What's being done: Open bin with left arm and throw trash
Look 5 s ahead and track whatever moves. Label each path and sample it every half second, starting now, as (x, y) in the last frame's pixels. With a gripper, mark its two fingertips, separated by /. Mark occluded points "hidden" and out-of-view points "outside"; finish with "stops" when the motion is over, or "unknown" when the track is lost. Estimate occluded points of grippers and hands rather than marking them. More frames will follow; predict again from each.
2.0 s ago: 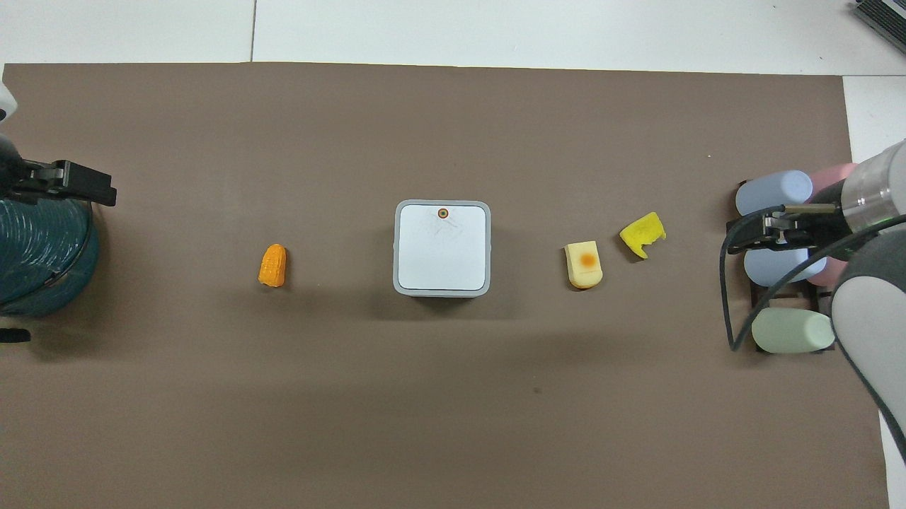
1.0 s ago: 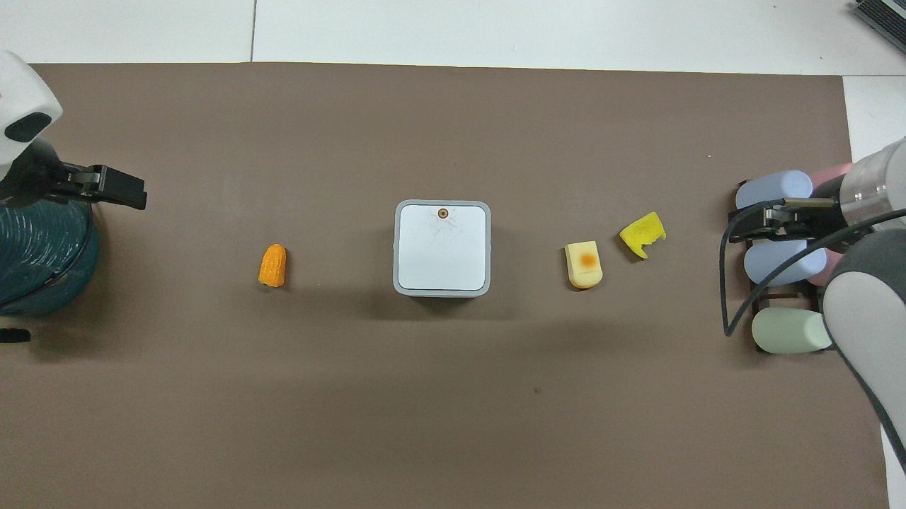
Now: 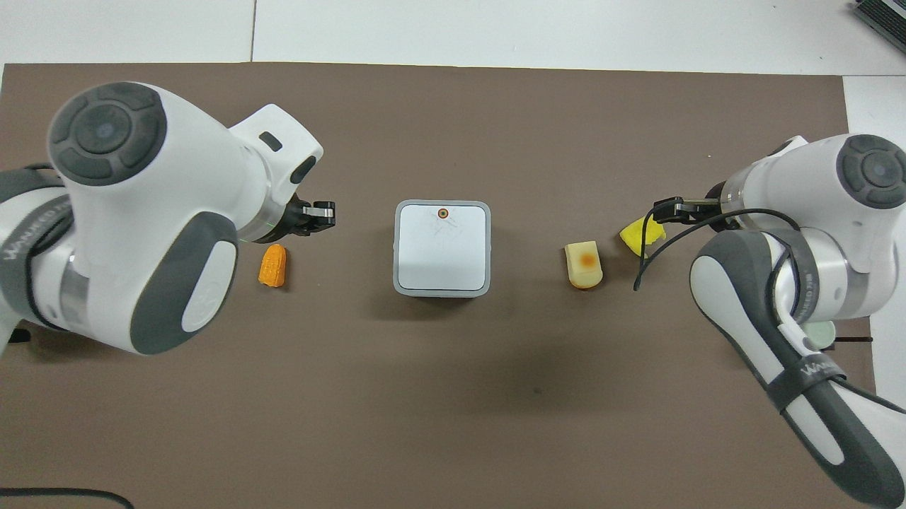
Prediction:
white bin lid: (442, 247) (442, 247) (442, 247) (442, 247) (442, 277) stops
yellow peel scrap: (643, 233) (643, 233) (641, 232) (645, 228) (638, 205) (556, 188) (474, 195) (423, 253) stops
robot's left gripper: (310, 226)/(309, 226) (386, 213)/(385, 213) (435, 236)/(434, 236) (437, 236)/(436, 236) (332, 204)/(331, 204) (226, 180)/(217, 181) (166, 174)/(104, 174) (154, 177)/(87, 176) (145, 182)/(75, 181) (167, 198)/(102, 197) (182, 206)/(118, 203)
robot's right gripper: (713, 222)/(659, 218) (670, 228)/(621, 227) (661, 234)/(613, 239) (642, 235)/(631, 238) (633, 207)/(632, 207) (542, 194)/(541, 194) (468, 202)/(467, 202) (444, 251)/(428, 246) (489, 231)/(434, 211) (593, 199)/(536, 189) (620, 225)/(569, 229)

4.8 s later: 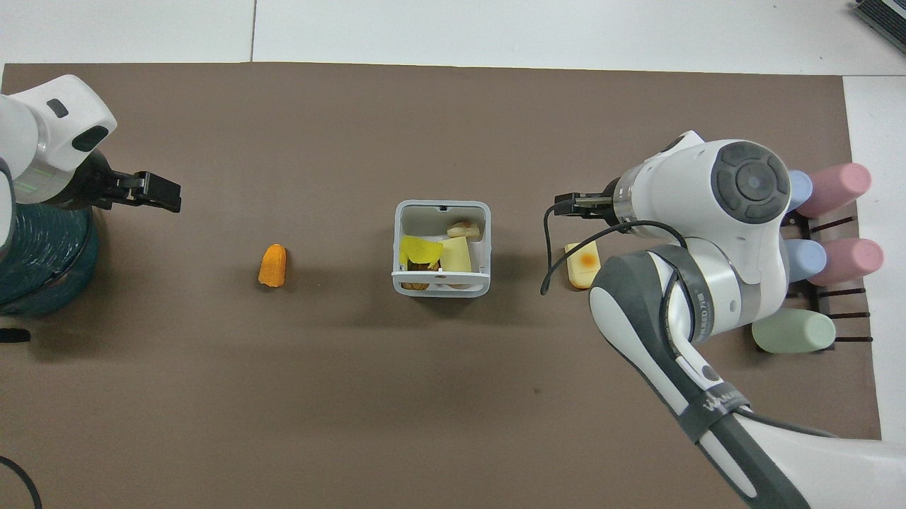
pale bread piece: (583, 264) (583, 264) (583, 264) (581, 248) (569, 213) (507, 209) (467, 237) (459, 247) (457, 244) stops
robot's left gripper: (172, 202)/(107, 200) (186, 213)/(123, 209) (198, 216)/(137, 212) (205, 219)/(144, 214) (205, 219)/(144, 214) (205, 220)/(144, 215) (214, 224)/(154, 219) (265, 242)/(210, 232) (290, 263)/(244, 253) (293, 268)/(257, 259) (287, 262)/(269, 258)
robot's right gripper: (620, 211)/(566, 209) (614, 243)/(567, 252) (601, 253)/(570, 261) (585, 246)/(581, 247) (573, 207)/(570, 207) (515, 194)/(511, 193) (471, 223)/(456, 221) (491, 231)/(436, 222) (515, 215)/(460, 201) (652, 190)/(591, 175) (757, 206)/(685, 197)

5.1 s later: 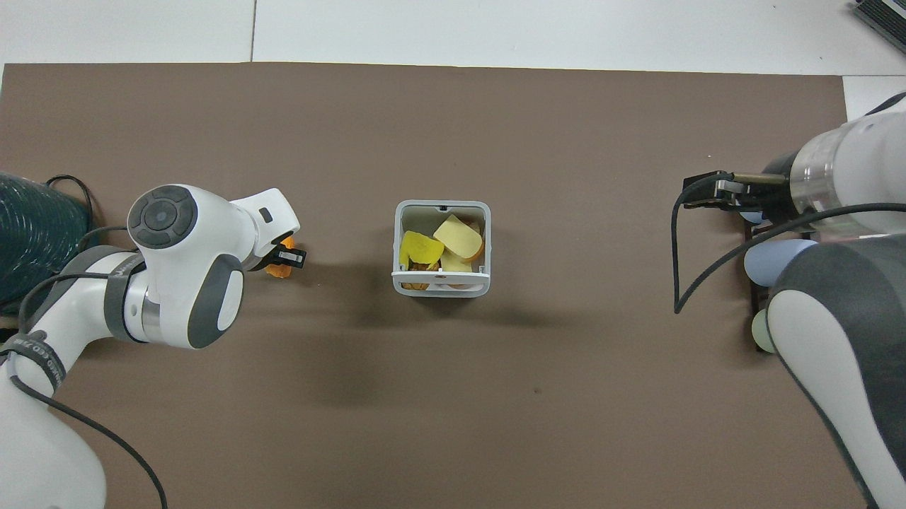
orange corn piece: (282, 256) (338, 212) (412, 226) (471, 238) (462, 236) stops
robot's left gripper: (289, 257)/(271, 253) (354, 211)/(332, 211) (450, 225)/(428, 228) (458, 229)/(402, 234) (300, 187)/(230, 195) (89, 170)/(8, 173) (88, 187)/(6, 190) (118, 201)/(43, 203) stops
robot's right gripper: (762, 209)/(689, 199) (789, 232)/(716, 222) stops

